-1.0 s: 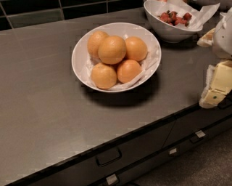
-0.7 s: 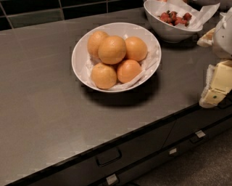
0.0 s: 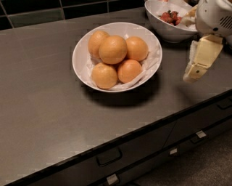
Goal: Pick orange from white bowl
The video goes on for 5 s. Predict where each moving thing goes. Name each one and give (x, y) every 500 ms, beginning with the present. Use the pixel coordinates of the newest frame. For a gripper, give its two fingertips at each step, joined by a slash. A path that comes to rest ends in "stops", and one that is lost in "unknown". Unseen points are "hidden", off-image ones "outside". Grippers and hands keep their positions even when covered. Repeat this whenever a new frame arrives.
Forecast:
robot gripper: (187, 80)/(181, 23) (174, 68)/(167, 12) (166, 63)/(157, 8) (155, 61)/(144, 9) (147, 61)/(135, 12) (140, 62)/(128, 13) (137, 62)/(125, 13) (131, 64)/(118, 16) (127, 65)/(113, 19) (125, 66)/(111, 23) (122, 66)/(109, 26)

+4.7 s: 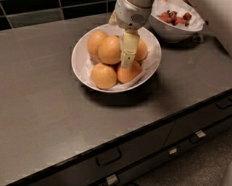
robot gripper: (124, 66)/(110, 24) (121, 66)/(109, 27) (119, 66)/(107, 31) (118, 67)/(107, 33) (117, 68)/(107, 34) (116, 67)/(106, 35) (115, 65)/(106, 36) (114, 63)/(106, 37) (114, 62)/(107, 38) (114, 62)/(107, 38) (115, 62)/(107, 36)

